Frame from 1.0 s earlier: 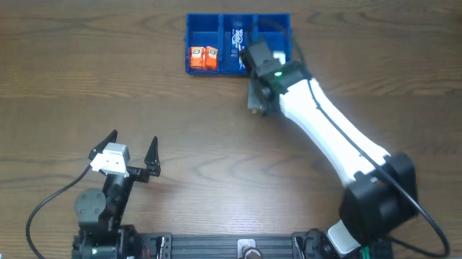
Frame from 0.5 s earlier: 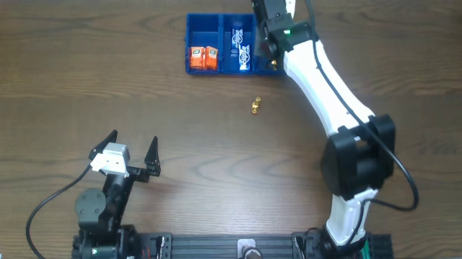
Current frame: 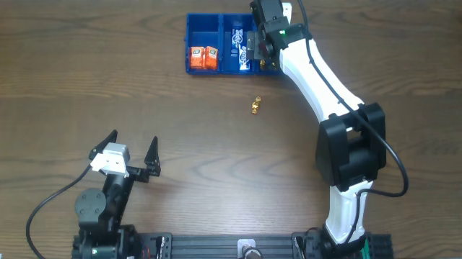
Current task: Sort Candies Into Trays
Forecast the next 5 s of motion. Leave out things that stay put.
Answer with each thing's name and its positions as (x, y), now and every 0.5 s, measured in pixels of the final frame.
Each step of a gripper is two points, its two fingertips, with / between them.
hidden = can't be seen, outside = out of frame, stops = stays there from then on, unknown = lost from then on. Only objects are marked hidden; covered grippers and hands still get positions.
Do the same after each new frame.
gold-wrapped candy: (256, 105) (256, 105) hidden hidden (256, 105) (257, 105) hidden hidden hidden (279, 52) (279, 52)
robot's right gripper: (258, 46)/(291, 48) (241, 82)/(276, 81) (240, 107)/(272, 107) (241, 105)/(272, 107) (251, 105)/(264, 106) (256, 108)/(261, 108) (285, 16)/(292, 18) (276, 34)/(284, 35) (258, 40)/(292, 42) (323, 50)/(372, 54) (335, 116)/(376, 122)

